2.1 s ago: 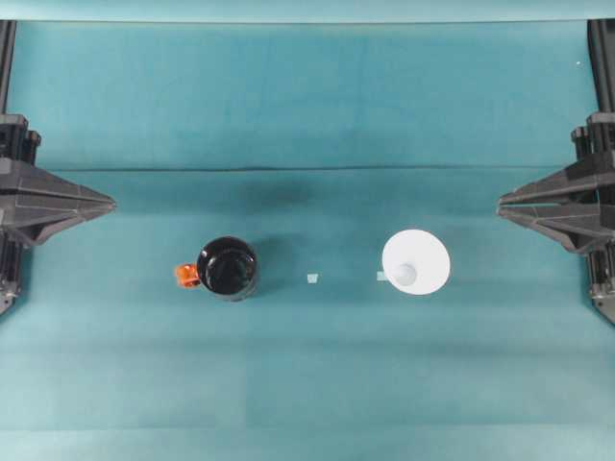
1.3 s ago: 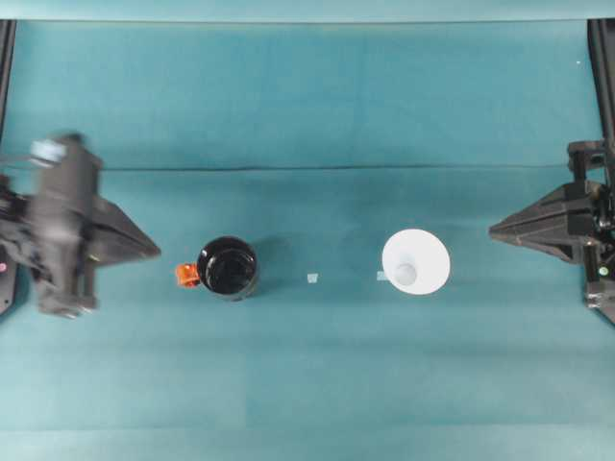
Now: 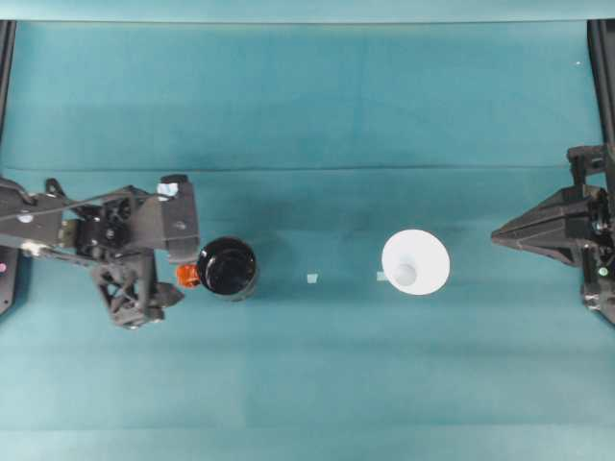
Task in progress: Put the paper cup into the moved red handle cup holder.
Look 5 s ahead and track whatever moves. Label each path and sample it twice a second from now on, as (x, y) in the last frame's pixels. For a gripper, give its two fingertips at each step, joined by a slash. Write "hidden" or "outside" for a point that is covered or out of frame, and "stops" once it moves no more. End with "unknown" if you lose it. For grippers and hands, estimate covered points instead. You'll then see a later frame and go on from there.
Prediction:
black cup holder with red handle: (224, 269) (225, 265) (226, 261) (251, 255) (278, 255) (301, 260) (310, 259) stops
robot's left gripper: (180, 245)/(185, 303) (195, 249)/(202, 305) (200, 254)/(205, 285) (216, 259)/(218, 275) (271, 246)/(272, 263) (276, 255)/(277, 270) (287, 256)/(287, 272) (289, 251)/(290, 277) (285, 235)/(286, 289) (229, 224)/(226, 284) (189, 222)/(185, 282)
robot's right gripper: (497, 237)/(497, 235) (498, 238)/(498, 236) (498, 238)/(498, 236) (498, 238)/(498, 236) (498, 238)/(498, 237) (498, 238)/(498, 236) (498, 238)/(498, 237) (500, 240)/(500, 238) (502, 234)/(502, 231) (498, 241)/(504, 204) (447, 248)/(468, 192)

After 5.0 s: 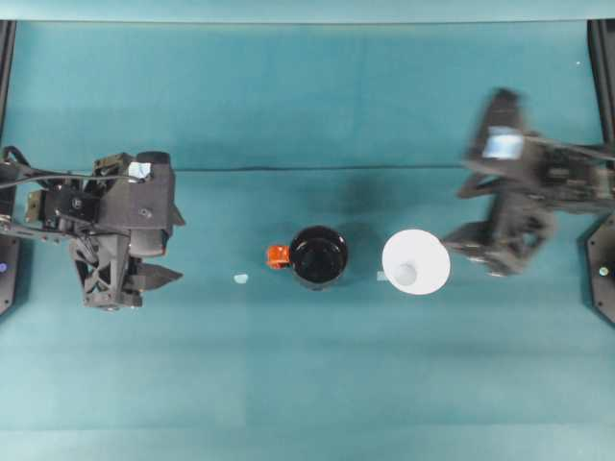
white paper cup: (416, 262) (416, 262) (414, 248) (377, 233) (331, 222) (319, 252) stops
robot's left gripper: (189, 222)/(185, 282) (187, 223)/(183, 283) (187, 223)/(183, 283) (186, 223)/(184, 283) (185, 223)/(183, 283) (186, 223)/(184, 283) (186, 223)/(184, 282) (188, 220)/(186, 280) (182, 218)/(180, 278) (175, 215)/(173, 276) (172, 218)/(169, 280)
robot's right gripper: (448, 248)/(469, 192) (410, 258)/(433, 208) (421, 240)/(423, 236) (380, 203)/(380, 203) (337, 194)/(337, 194) (325, 232)/(325, 232) (323, 233)/(324, 231) (311, 267)/(333, 212) (314, 261)/(335, 205) (331, 251)/(345, 185) (340, 260)/(347, 191)

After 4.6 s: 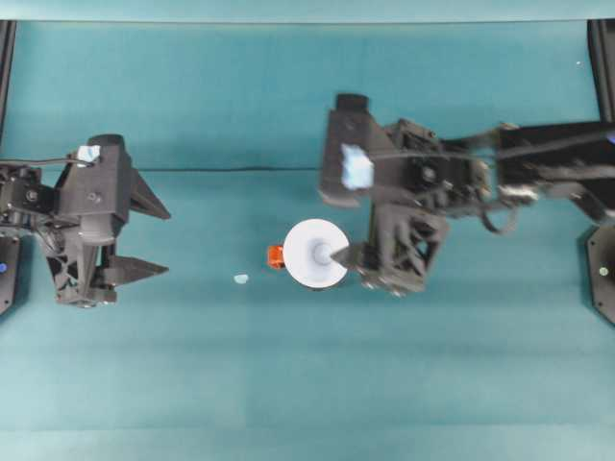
robot's right gripper: (334, 257)/(344, 190) (342, 260)/(349, 191) (344, 261)/(351, 192) (345, 261)/(352, 193) (345, 261)/(352, 193) (346, 262)/(353, 193) stops

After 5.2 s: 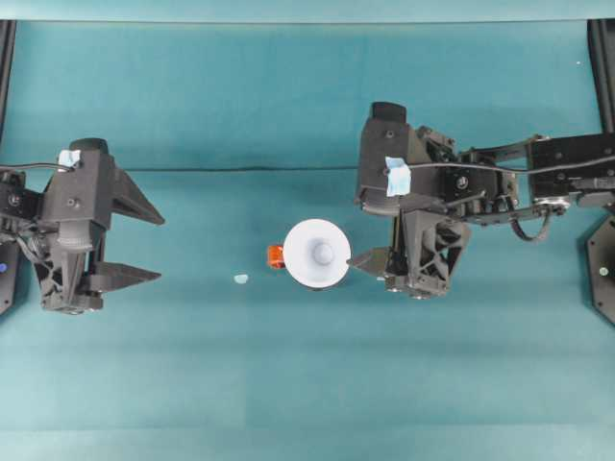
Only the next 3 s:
robot's left gripper: (168, 220)/(163, 282) (166, 221)/(161, 284) (166, 221)/(161, 284) (166, 221)/(161, 284) (164, 219)/(159, 282) (156, 212)/(150, 277) (156, 213)/(151, 277)

